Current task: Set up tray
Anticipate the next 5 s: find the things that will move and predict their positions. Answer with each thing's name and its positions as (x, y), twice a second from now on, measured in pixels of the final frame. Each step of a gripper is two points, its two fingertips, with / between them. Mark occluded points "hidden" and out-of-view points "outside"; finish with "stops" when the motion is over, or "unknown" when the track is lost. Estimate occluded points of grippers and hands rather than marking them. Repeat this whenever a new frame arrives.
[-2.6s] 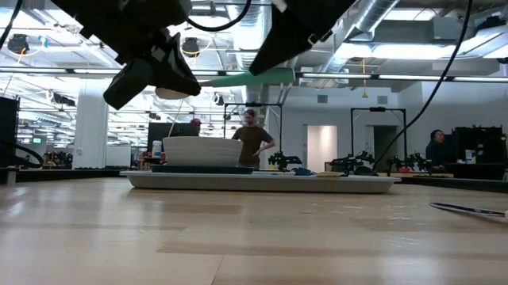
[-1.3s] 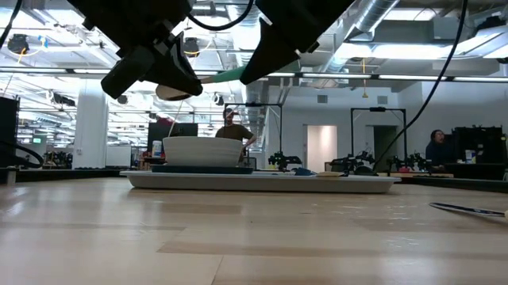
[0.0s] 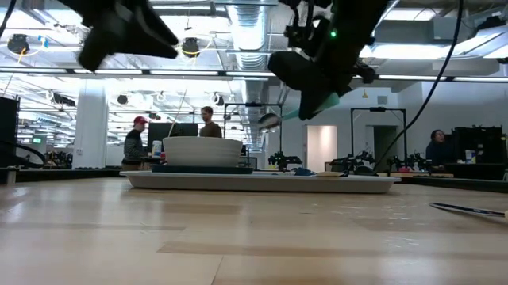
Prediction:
green-handled spoon: (302, 112) (300, 120) (297, 127) (294, 135) (291, 144) (290, 155) stops
robot's left gripper: (178, 43)/(178, 55) (124, 22)/(115, 22) outside outside outside outside (70, 4)/outside stops
robot's right gripper: (302, 118)/(305, 117) (281, 107)/(284, 109) (278, 117)/(281, 121) (287, 137)/(289, 140) (287, 140)/(290, 143) (283, 159)/(286, 162) (282, 160)/(285, 163) (279, 158)/(282, 162) (278, 159)/(281, 163) (279, 161)/(283, 165) (279, 162)/(284, 167)

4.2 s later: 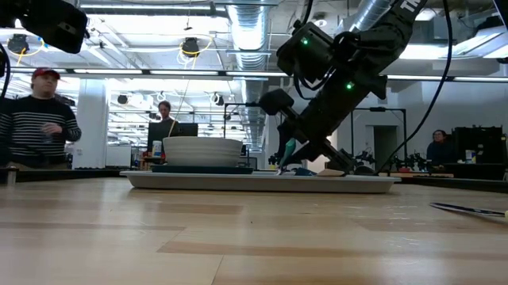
green-handled spoon: (287, 155) (288, 155) (289, 156) (288, 157) (287, 159) (288, 166) (283, 173) stops
robot's right gripper: (279, 160)/(282, 164) (279, 161)/(283, 166) (279, 162)/(284, 167) (278, 161)/(283, 166) (276, 164)/(281, 169) (269, 160)/(287, 176) (267, 163)/(286, 178) (279, 155)/(295, 166) (306, 115)/(320, 124) (373, 124)/(389, 136) (411, 141)/(432, 155)

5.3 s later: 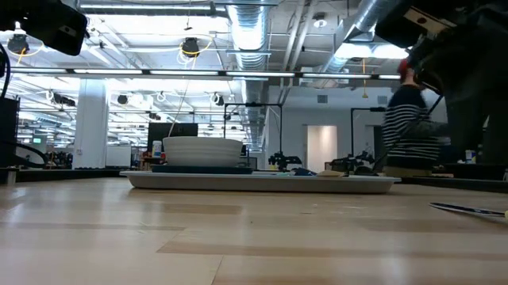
robot's left gripper: (69, 12)/outside (69, 12)/outside (69, 12)/outside (73, 13)/outside (73, 13)/(48, 0) (73, 13)/(49, 0) (61, 6)/outside outside outside stops
robot's right gripper: (459, 151)/(486, 163) (478, 163)/(506, 173) (462, 160)/(481, 171) (431, 139)/(433, 153) (452, 157)/(467, 168) (467, 161)/(490, 172) (454, 148)/outside (454, 115)/outside (425, 113)/(464, 144) (414, 121)/(459, 152) (452, 130)/outside

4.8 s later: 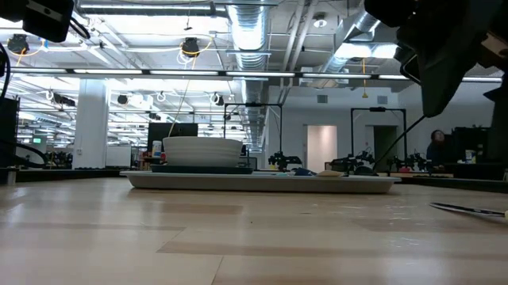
cream-handled utensil: (502, 214) (487, 227) (473, 240) (470, 242) (479, 237) (496, 230) (497, 224) (479, 209) (455, 151) (390, 141) (335, 162)
robot's right gripper: (434, 116)/(499, 155) (472, 189)/outside (463, 228)/outside (371, 196)/(444, 227) (447, 244)/outside outside outside (472, 234)/(477, 236) (451, 147)/(455, 147) (366, 142)/(368, 142) (316, 158)/(317, 159)

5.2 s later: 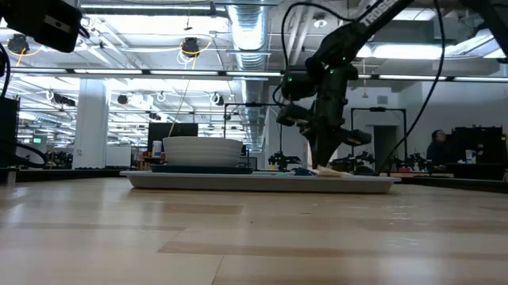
robot's left gripper: outside outside outside outside outside (36, 1)/outside (36, 3)/outside (39, 1)/outside (49, 9)/outside (50, 2)/outside outside
robot's right gripper: (317, 170)/(318, 170) (318, 178)/(319, 178) (314, 177)/(323, 179) (313, 177)/(323, 179) (314, 176)/(324, 179) (313, 162)/(322, 165) (315, 94)/(322, 98) outside outside outside outside

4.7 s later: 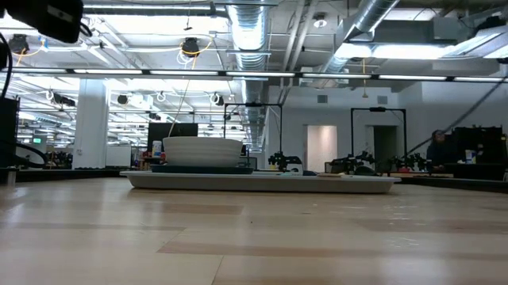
robot's left gripper: outside outside (75, 32)/(56, 18) (86, 43)/(69, 32) stops
robot's right gripper: outside (437, 1)/(419, 15) (447, 45)/(428, 56) (446, 59)/(427, 69) stops

